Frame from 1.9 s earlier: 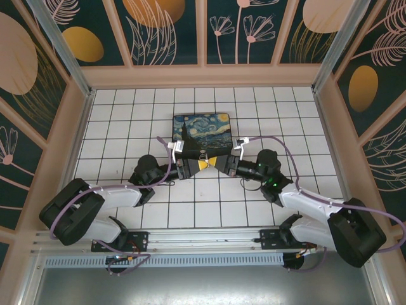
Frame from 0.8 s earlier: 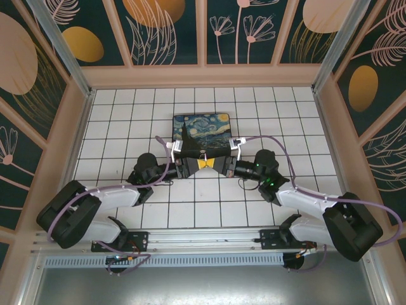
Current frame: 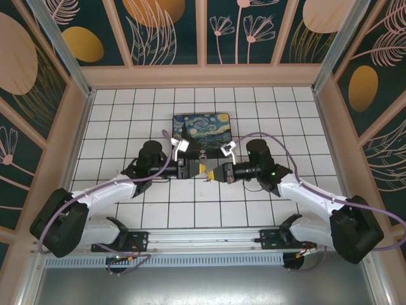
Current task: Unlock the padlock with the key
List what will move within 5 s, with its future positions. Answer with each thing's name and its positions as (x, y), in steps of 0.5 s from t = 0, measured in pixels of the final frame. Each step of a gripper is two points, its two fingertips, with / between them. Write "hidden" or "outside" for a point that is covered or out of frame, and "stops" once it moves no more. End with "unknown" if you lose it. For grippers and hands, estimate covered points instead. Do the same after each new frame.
small keys on a ring: (207, 177) (207, 179) (206, 178) (207, 174) (206, 167) (205, 165) (204, 163) (203, 163) (202, 163) (211, 162) (228, 160)
robot's left gripper: (202, 167)/(205, 168) (204, 170)/(206, 171) (205, 171)/(205, 171) (205, 165)/(205, 165) (203, 160)/(203, 160) (202, 158)/(202, 158) (200, 156)/(201, 156) (200, 155)/(200, 155) (199, 155)/(199, 155) (190, 158)/(197, 156) (197, 164)/(211, 164)
robot's right gripper: (209, 175)/(209, 175) (208, 176)/(208, 176) (208, 177)/(208, 177) (210, 173)/(211, 173) (212, 161)/(213, 162) (208, 161)/(209, 161) (206, 161)/(206, 161) (205, 161)/(205, 161) (204, 160)/(204, 160) (213, 158)/(213, 158) (232, 159)/(232, 159)

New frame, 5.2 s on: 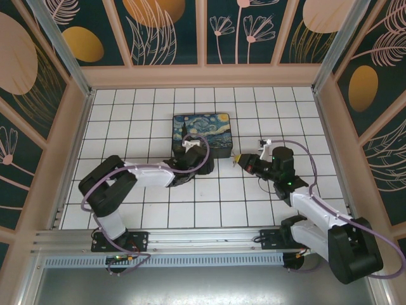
black tin box with Starry Night lid: (202, 136) (202, 136) (202, 136) (202, 137) (203, 140) (206, 142) (206, 141) (206, 141) (206, 141) (206, 141) (206, 147)
small keys on a ring: (235, 160) (235, 162) (235, 163) (236, 164) (238, 162) (241, 159) (247, 158) (250, 157) stops
robot's left gripper: (194, 162)/(209, 162) (195, 163)/(208, 162) (198, 161)/(206, 161) (199, 162)/(204, 162) (202, 158)/(206, 158) (200, 157)/(212, 156) (207, 173)/(221, 171) (207, 168)/(218, 165) (205, 168)/(213, 166) (207, 167)/(212, 165) (203, 165)/(209, 164)
robot's right gripper: (236, 158)/(236, 158) (237, 159)/(237, 159) (236, 159)/(237, 160) (237, 163)/(237, 163) (239, 160)/(239, 160) (240, 157)/(240, 157) (249, 158)/(249, 158) stops

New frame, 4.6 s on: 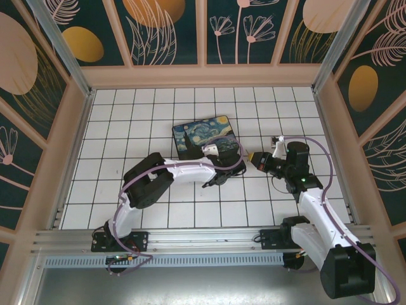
black tin box with Starry Night lid: (206, 141) (205, 149) (204, 153) (203, 152) (203, 154) (202, 154) (202, 154) (197, 162) (197, 167) stops
small silver padlock: hidden hidden hidden hidden (202, 148) (202, 147) (202, 147) (200, 155) (201, 159) stops
small keys on a ring: (249, 157) (249, 155) (250, 154) (249, 154) (248, 154) (235, 161) (216, 172) (216, 167) (221, 167) (220, 169) (217, 168)
robot's left gripper: (206, 167)/(212, 165) (203, 167)/(208, 167) (201, 163)/(207, 162) (199, 149)/(205, 148) (198, 150)/(207, 148) (179, 128)/(198, 125) (159, 120)/(174, 118) (174, 142)/(186, 142) (173, 143)/(188, 143) (175, 151)/(192, 152) (179, 153)/(196, 154)
robot's right gripper: (250, 156)/(250, 157) (250, 155)/(251, 155) (251, 153)/(251, 154) (251, 153)/(251, 153) (251, 153)/(251, 153) (239, 156)/(239, 156) (218, 171)/(219, 171) (217, 167)/(218, 167) (220, 168)/(221, 168) (220, 170)/(220, 171) (217, 164)/(217, 164)

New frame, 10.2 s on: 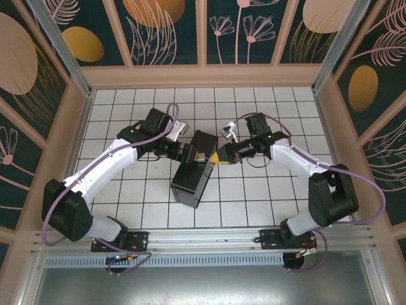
small keys on a ring: (211, 162) (210, 170) (212, 170) (213, 170) (214, 170) (214, 169) (213, 169) (213, 168) (212, 166) stops
robot's right gripper: (212, 160)/(212, 161) (212, 168)/(212, 169) (213, 168)/(213, 169) (215, 169)/(215, 169) (215, 168)/(215, 168) (215, 168)/(215, 168) (214, 168)/(214, 168) (213, 167)/(214, 167) (212, 164)/(212, 164) stops

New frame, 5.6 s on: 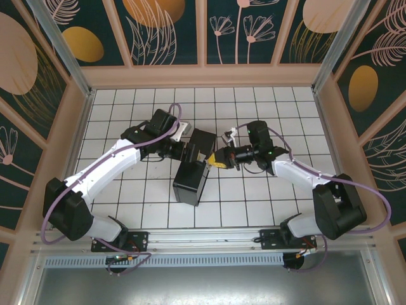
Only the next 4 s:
black tin box with Starry Night lid: (195, 167) (193, 166) (192, 165) (192, 164) (191, 163) (191, 161) (192, 158) (192, 155) (192, 154)
small silver padlock: (200, 157) (198, 155) (197, 155) (197, 154) (197, 153) (198, 150) (199, 147) (198, 143) (197, 142)
small keys on a ring: (208, 163) (206, 161) (205, 162) (204, 161) (204, 159) (204, 157) (205, 153) (205, 148) (205, 146)
robot's left gripper: (183, 152)/(197, 155) (181, 151)/(196, 154) (181, 151)/(195, 153) (180, 150)/(195, 152) (180, 149)/(194, 151) (180, 147)/(195, 149) (180, 144)/(195, 146) (181, 140)/(196, 142) (180, 138)/(194, 140)
robot's right gripper: (209, 162)/(209, 162) (207, 159)/(207, 159) (206, 160)/(206, 160) (205, 158)/(205, 158) (202, 158)/(203, 158) (204, 156)/(204, 156) (205, 152)/(205, 152) (205, 146)/(206, 146) (205, 144)/(208, 145)

